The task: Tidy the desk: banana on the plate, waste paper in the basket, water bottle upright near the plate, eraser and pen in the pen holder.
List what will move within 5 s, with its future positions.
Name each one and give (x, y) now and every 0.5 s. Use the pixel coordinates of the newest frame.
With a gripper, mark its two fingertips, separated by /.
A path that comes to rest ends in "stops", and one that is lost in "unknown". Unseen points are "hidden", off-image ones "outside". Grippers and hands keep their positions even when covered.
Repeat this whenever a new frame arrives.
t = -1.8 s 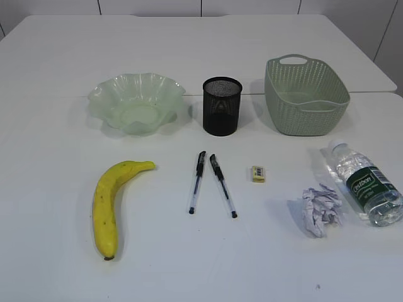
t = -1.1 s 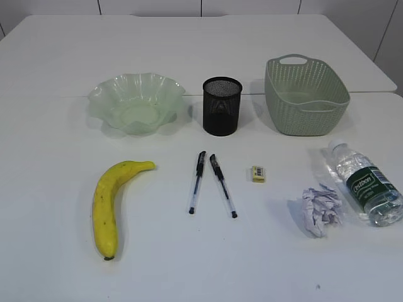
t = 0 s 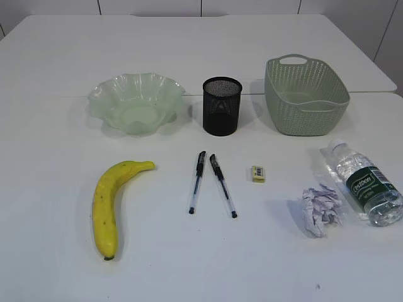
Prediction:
robot's left gripper: outside outside outside outside outside outside (17, 86)/(52, 97) (63, 126)/(94, 136) (76, 150)/(105, 160) (87, 168)/(116, 177) (95, 185)/(122, 193)
robot's right gripper: outside outside outside outside outside outside outside outside outside (402, 155)/outside (398, 137)/outside

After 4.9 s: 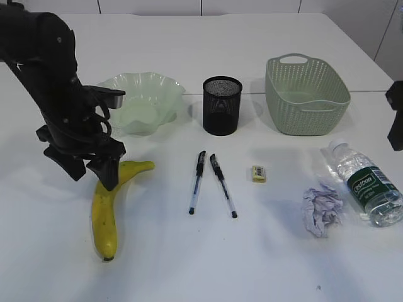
yellow banana: (110, 201) (110, 201) (110, 201) (110, 201) (110, 201) (110, 176) (111, 146) (112, 116) (122, 77) (127, 56) (122, 67)
robot's left gripper: (93, 181)/(121, 189) (97, 195)/(125, 202) (99, 194)/(127, 201) (100, 193)/(127, 200) (102, 199)/(129, 207) (106, 201)/(120, 206) (103, 199)/(114, 203) (116, 123)/(127, 126) (125, 83)/(136, 87) (137, 33)/(148, 37) (122, 67)/(132, 71)
robot's right gripper: (399, 144)/outside (398, 133)/outside (398, 133)/outside (398, 133)/outside (398, 132)/outside (399, 132)/outside (400, 132)/outside outside (399, 120)/outside (386, 71)/outside (381, 51)/outside

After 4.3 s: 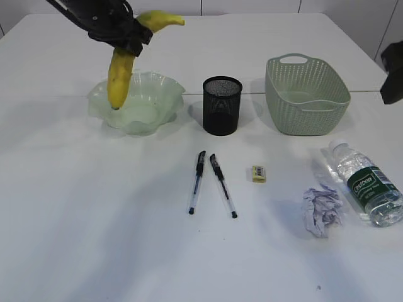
yellow banana: (129, 52) (124, 63) (119, 75) (119, 84) (120, 87) (122, 85) (122, 87) (127, 101) (128, 105) stops
pale green wavy plate: (136, 103) (135, 104) (134, 105) (130, 107) (127, 109) (127, 110) (127, 110) (124, 114) (123, 111) stops
robot's left gripper: (132, 47)/(144, 51) (129, 60)/(139, 63) (119, 71)/(129, 73) (120, 77)/(130, 80) (122, 86)/(132, 89) (123, 83)/(135, 86) (123, 84)/(136, 86) (121, 90)/(135, 93) (120, 89)/(136, 93) (112, 72)/(130, 76) (106, 63)/(124, 67)
robot's right gripper: (390, 96)/outside (383, 57)/outside (378, 42)/outside (377, 37)/outside (378, 35)/outside (378, 35)/outside (378, 34)/outside (378, 34)/outside (378, 34)/outside (375, 103)/outside (339, 147)/(368, 146)

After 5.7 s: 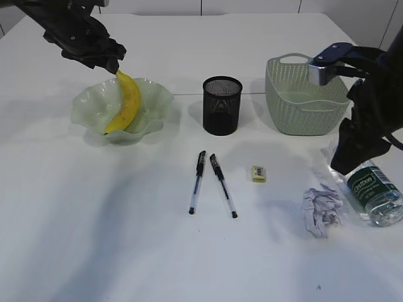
crumpled paper ball: (322, 209) (322, 209) (322, 209) (322, 209) (320, 209) (318, 209) (298, 181) (273, 98) (265, 45) (287, 47) (308, 56)
robot's left gripper: (104, 67)/(122, 71) (103, 70)/(121, 74) (102, 72)/(121, 77) (101, 75)/(120, 80) (101, 78)/(119, 82) (101, 78)/(119, 82) (100, 82)/(117, 86) stops
robot's right gripper: (340, 169)/(350, 152) (331, 183)/(337, 166) (324, 194)/(328, 177) (318, 202)/(322, 185) (316, 211)/(320, 194) (318, 204)/(318, 202) (304, 186)/(304, 185) (279, 93)/(279, 92) (274, 39)/(275, 38) (295, 51)/(296, 50) (320, 50)/(321, 49)

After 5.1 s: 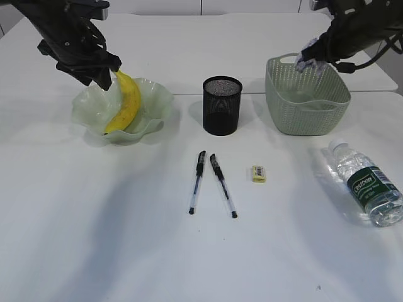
crumpled paper ball: (311, 57) (305, 75) (300, 89) stops
robot's left gripper: (99, 84)/(115, 88) (99, 84)/(114, 88) (100, 85)/(114, 88) (101, 84)/(114, 87) (99, 90)/(112, 93) (98, 94)/(110, 97) (94, 98)/(107, 101) (94, 98)/(106, 101) (92, 101)/(105, 104) stops
robot's right gripper: (319, 55)/(321, 55) (311, 68)/(323, 64) (309, 65)/(324, 60) (305, 56)/(321, 54) (326, 43)/(355, 43) (337, 51)/(367, 52) (359, 77)/(392, 75) (365, 78)/(399, 76) (349, 109)/(383, 106) (344, 146)/(377, 144) (342, 153)/(375, 150)

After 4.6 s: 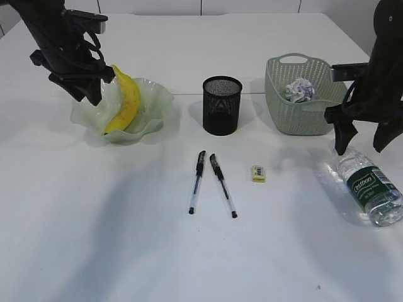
clear water bottle with green label: (367, 184) (367, 184) (367, 184) (367, 185) (367, 186) (368, 186) (366, 182) (350, 162) (352, 147) (358, 124) (356, 110)
robot's right gripper: (343, 150)/(376, 148) (341, 155)/(374, 153) (341, 169)/(372, 165) (340, 175)/(371, 171) (339, 177)/(370, 173) (343, 177)/(366, 174) (345, 176)/(364, 173) (330, 152)/(350, 151) (330, 136)/(349, 136) (336, 112)/(356, 112) (354, 102)/(377, 102)

